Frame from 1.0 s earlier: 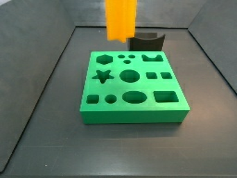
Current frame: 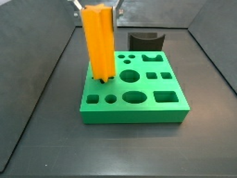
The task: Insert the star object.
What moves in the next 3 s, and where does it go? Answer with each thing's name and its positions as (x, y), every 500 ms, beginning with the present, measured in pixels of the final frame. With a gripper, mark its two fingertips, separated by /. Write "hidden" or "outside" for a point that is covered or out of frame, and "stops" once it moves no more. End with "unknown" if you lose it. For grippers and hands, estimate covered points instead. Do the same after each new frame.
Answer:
orange star peg: (99, 43) (100, 44) (100, 45) (100, 46) (97, 49) (94, 56) (94, 62)
green shape-sorting block: (134, 87) (134, 87) (134, 87) (134, 87) (132, 87) (128, 87) (127, 88)
robot gripper: (84, 28)/(115, 31) (86, 29)/(115, 33) (87, 31)/(115, 35) (87, 33)/(115, 37) (84, 36)/(112, 41) (81, 45)/(108, 50) (82, 53)/(107, 58)

